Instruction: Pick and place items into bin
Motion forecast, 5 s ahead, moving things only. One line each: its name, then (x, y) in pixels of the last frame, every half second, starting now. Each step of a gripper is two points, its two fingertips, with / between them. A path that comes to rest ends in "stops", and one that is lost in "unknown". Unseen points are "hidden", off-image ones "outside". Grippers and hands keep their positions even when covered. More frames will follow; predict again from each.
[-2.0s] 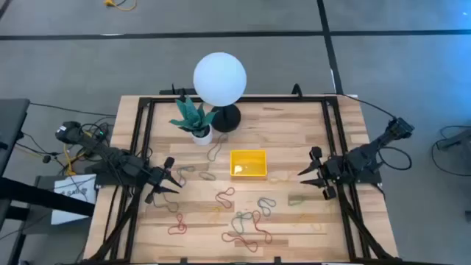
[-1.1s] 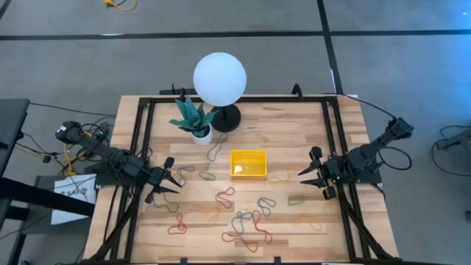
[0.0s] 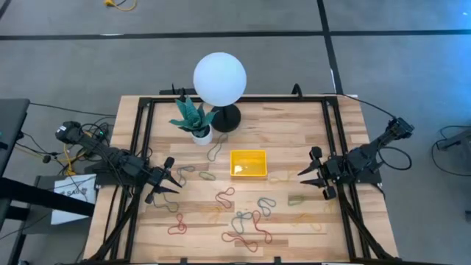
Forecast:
blue rubber band: (185, 174) (185, 174) (185, 174) (185, 174) (185, 174) (185, 174) (185, 174) (185, 172) (200, 168) (216, 165) (228, 163)
robot's left gripper: (182, 189)/(179, 193) (181, 190)/(179, 194) (184, 181)/(183, 185) (179, 167)/(178, 171) (178, 170)/(180, 173) (178, 170)/(180, 173) (180, 167)/(182, 170) (180, 167)/(180, 168) (199, 164)/(199, 164) (241, 154)/(241, 154) (246, 155)/(246, 155)
robot's right gripper: (300, 182)/(298, 175) (300, 182)/(298, 175) (299, 179)/(297, 172) (302, 175)/(300, 168) (300, 167)/(300, 160) (298, 156)/(298, 149) (286, 158)/(287, 152) (284, 159)/(285, 153) (282, 159)/(283, 153) (277, 160)/(279, 154) (277, 165)/(278, 159)

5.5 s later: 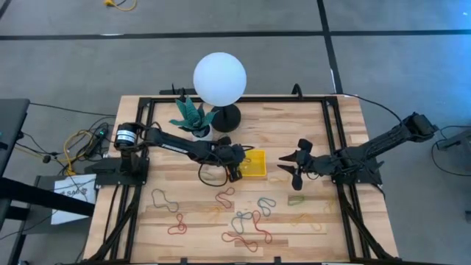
blue rubber band: (217, 147) (217, 147) (217, 147) (217, 147) (217, 147) (217, 147) (217, 147) (216, 151) (231, 175) stops
robot's left gripper: (239, 160)/(239, 160) (240, 158)/(241, 162) (222, 146)/(223, 150) (212, 160)/(215, 164) (213, 152)/(216, 155) (213, 152)/(216, 154) (214, 155)/(217, 157) (219, 161)/(219, 161) (240, 164)/(240, 164) (227, 170)/(228, 171) (232, 174)/(234, 180)

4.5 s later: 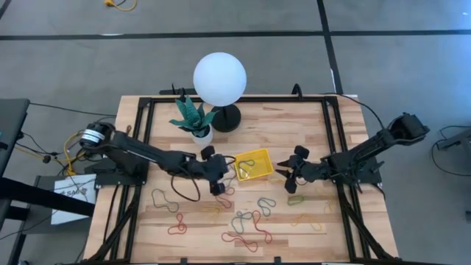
blue rubber band: (229, 178) (229, 178) (228, 179) (227, 181) (245, 168) stops
robot's left gripper: (227, 170)/(228, 171) (232, 174)/(234, 180) (230, 175)/(231, 177) (222, 178)/(222, 178) (242, 167)/(242, 167) (250, 162)/(250, 162) (244, 163)/(244, 163) (247, 158)/(249, 162) (240, 158)/(241, 162) (212, 153)/(213, 155) (207, 167)/(208, 170)
robot's right gripper: (275, 170)/(277, 165) (274, 170)/(276, 165) (274, 170)/(276, 165) (271, 169)/(273, 164) (268, 166)/(269, 160) (267, 162)/(269, 156) (267, 162)/(269, 157) (267, 162)/(269, 156) (269, 180)/(268, 174) (267, 199)/(266, 193) (262, 203)/(262, 197)

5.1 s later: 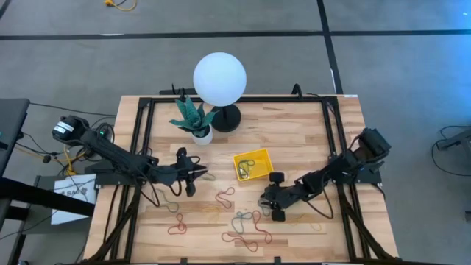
blue rubber band: (266, 205) (261, 206) (255, 190) (248, 175) (247, 169) stops
robot's left gripper: (207, 168)/(207, 170) (206, 171)/(207, 174) (206, 169)/(206, 171) (204, 167)/(205, 169) (204, 167)/(205, 169) (202, 177)/(202, 179) (189, 200)/(189, 202) (175, 208)/(175, 208) (171, 203)/(171, 205) (175, 203)/(175, 203) (177, 201)/(177, 203)
robot's right gripper: (261, 202)/(261, 196) (257, 203)/(257, 203) (243, 164)/(243, 164) (243, 158)/(243, 158) (242, 162)/(243, 161) (238, 165)/(240, 161) (237, 171)/(238, 166) stops

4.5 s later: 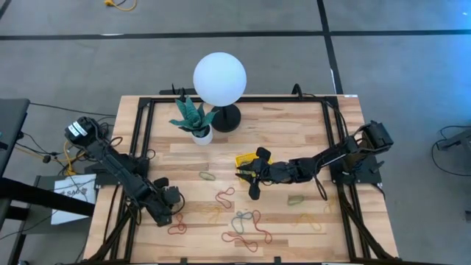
blue rubber band: (241, 222) (241, 222) (241, 222) (241, 222) (241, 222) (241, 222) (241, 222) (241, 222) (241, 222) (242, 213) (244, 203)
robot's left gripper: (175, 203)/(175, 203) (177, 201)/(177, 203) (171, 199)/(172, 203) (195, 195)/(195, 195) (238, 166)/(238, 166) (246, 162)/(246, 162) (246, 160)/(246, 164) (236, 153)/(237, 158) (201, 156)/(203, 161) (202, 167)/(203, 172) (202, 168)/(203, 172)
robot's right gripper: (236, 174)/(237, 169) (236, 174)/(237, 169) (236, 174)/(237, 169) (239, 175)/(240, 169) (271, 187)/(271, 182) (277, 190)/(278, 185) (275, 187)/(276, 182) (258, 210)/(257, 204) (245, 219)/(244, 213) (239, 216)/(238, 211) (240, 213)/(239, 212)

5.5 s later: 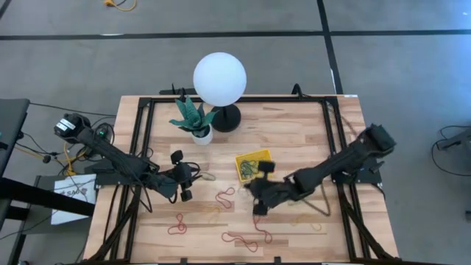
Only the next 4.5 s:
blue rubber band: (246, 193) (251, 171) (248, 168) hidden hidden hidden (249, 169) stops
robot's left gripper: (201, 170)/(202, 175) (200, 172)/(201, 177) (199, 161)/(201, 165) (199, 167)/(201, 171) (199, 167)/(201, 171) (199, 167)/(201, 172) (198, 169)/(200, 174) (198, 176)/(199, 181) (209, 179)/(209, 184) (211, 178)/(212, 182)
robot's right gripper: (245, 185)/(245, 185) (256, 160)/(256, 160) (248, 165)/(248, 165) (246, 169)/(247, 166) (246, 169)/(248, 163) (247, 172)/(248, 165) (271, 171)/(272, 165) (281, 194)/(281, 188) (286, 204)/(285, 198) (285, 204)/(285, 198)

